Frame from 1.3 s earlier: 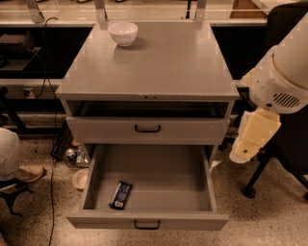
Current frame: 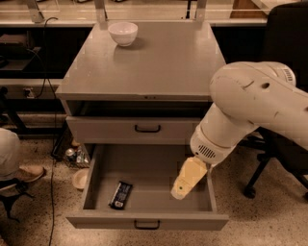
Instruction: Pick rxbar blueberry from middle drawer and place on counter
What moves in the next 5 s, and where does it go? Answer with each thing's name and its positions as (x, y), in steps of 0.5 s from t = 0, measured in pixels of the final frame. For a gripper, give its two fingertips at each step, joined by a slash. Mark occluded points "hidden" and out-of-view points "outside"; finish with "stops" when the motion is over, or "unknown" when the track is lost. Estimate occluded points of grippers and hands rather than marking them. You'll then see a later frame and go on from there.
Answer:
robot gripper with yellow fingers: (177, 196)/(211, 136) (173, 197)/(210, 141) (170, 197)/(210, 147) (162, 194)/(205, 151) (144, 184)/(191, 152) (129, 176)/(178, 158) (124, 174)/(174, 161) (122, 175)/(173, 164) (116, 178)/(166, 169) (109, 179)/(157, 174) (103, 181)/(149, 180)

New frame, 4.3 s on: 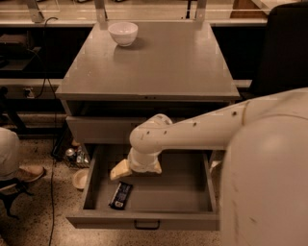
robot gripper with yellow fingers: (112, 178)/(160, 172) (105, 180)/(152, 178) (102, 182)/(148, 182) (100, 184)/(145, 184) (99, 185)/(143, 187) (94, 187)/(138, 190) (93, 187)/(136, 190) (97, 186)/(135, 190) (102, 186)/(133, 190) (109, 186)/(132, 189) (115, 186)/(132, 189)

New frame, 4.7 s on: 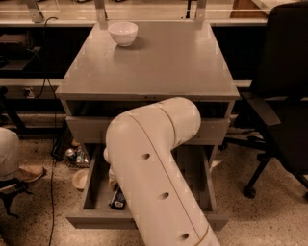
dark blue rxbar snack bar: (121, 195) (122, 195) (130, 193) (140, 191) (148, 191) (156, 186) (164, 182) (170, 179) (177, 171) (189, 160) (201, 149)
robot gripper with yellow fingers: (113, 186)/(131, 189) (117, 186)/(132, 189) (126, 183)/(140, 187) (137, 181)/(151, 186) (146, 180)/(159, 186) (156, 175)/(168, 182) (165, 171)/(177, 177) (171, 168)/(182, 174) (179, 160)/(190, 167) (192, 148)/(202, 156) (205, 137)/(213, 146)

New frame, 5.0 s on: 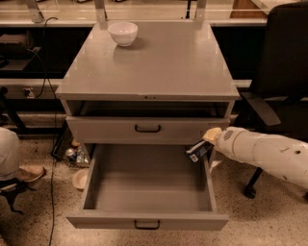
dark blue rxbar snack bar: (201, 149) (204, 142) (212, 124) (220, 106) (219, 101) (215, 93) (206, 77) (195, 62) (187, 55) (179, 52) (172, 49)
robot gripper with yellow fingers: (205, 137)/(213, 146) (207, 131)/(216, 140) (217, 112)/(225, 121) (226, 94)/(234, 102) (225, 89)/(233, 98) (220, 81)/(229, 90) (211, 64)/(219, 73) (201, 49)/(209, 58) (192, 43)/(199, 51) (183, 40)/(191, 48) (177, 37)/(185, 45)

